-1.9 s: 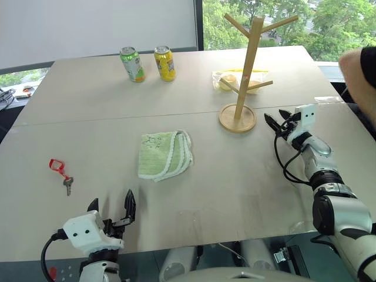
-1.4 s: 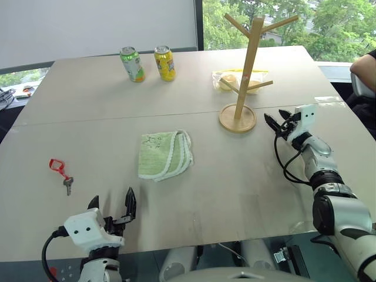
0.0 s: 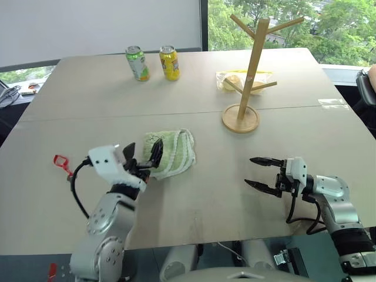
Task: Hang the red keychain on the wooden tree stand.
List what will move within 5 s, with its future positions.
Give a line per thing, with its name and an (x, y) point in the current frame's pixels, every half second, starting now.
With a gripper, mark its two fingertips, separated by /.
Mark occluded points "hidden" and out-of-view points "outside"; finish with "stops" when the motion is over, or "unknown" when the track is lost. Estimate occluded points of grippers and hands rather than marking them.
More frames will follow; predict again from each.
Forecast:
green folded cloth: (169, 153) (172, 153) (172, 153) (170, 150) (97, 109) (91, 110) (85, 110) (83, 113) (83, 115) stops
left gripper: (135, 142)/(161, 139) (135, 148)/(160, 140) (146, 154)/(173, 147) (156, 146)/(161, 145) (86, 108)/(90, 107) (81, 102)/(86, 102) (77, 97)/(81, 97) (68, 112)/(91, 104) (59, 166)/(87, 149) (52, 186)/(78, 165) (52, 183)/(80, 159)
right gripper: (244, 180)/(249, 159) (248, 178)/(256, 159) (249, 173)/(258, 155) (249, 171)/(260, 153) (251, 167)/(261, 149) (250, 163)/(260, 145) (248, 159)/(259, 142) (247, 162)/(257, 143) (247, 181)/(249, 159) (243, 183)/(243, 161) (240, 180)/(241, 159)

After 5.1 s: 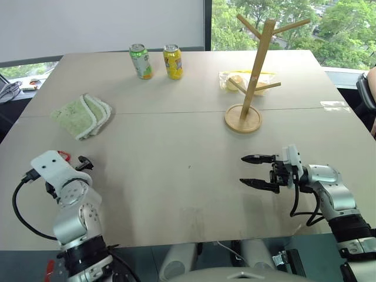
red keychain with key: (68, 166) (68, 166) (68, 166) (67, 166) (144, 104) (229, 90) (242, 88) (244, 90) (246, 92) (251, 89) (254, 94)
left gripper: (53, 182)/(81, 157) (53, 180)/(81, 156) (60, 172)/(72, 160) (65, 167)/(69, 164) (136, 107)/(141, 107) (226, 90)/(230, 91) (239, 88)/(243, 90) (241, 90)/(245, 92) (242, 92)/(247, 93) (248, 90)/(253, 91) (219, 90)/(243, 104)
right gripper: (239, 180)/(241, 159) (239, 176)/(241, 156) (239, 175)/(242, 155) (239, 173)/(242, 153) (267, 133)/(277, 117) (295, 116)/(310, 101) (297, 115)/(312, 101) (297, 115)/(312, 100) (297, 114)/(312, 100) (296, 113)/(312, 99) (291, 114)/(308, 103)

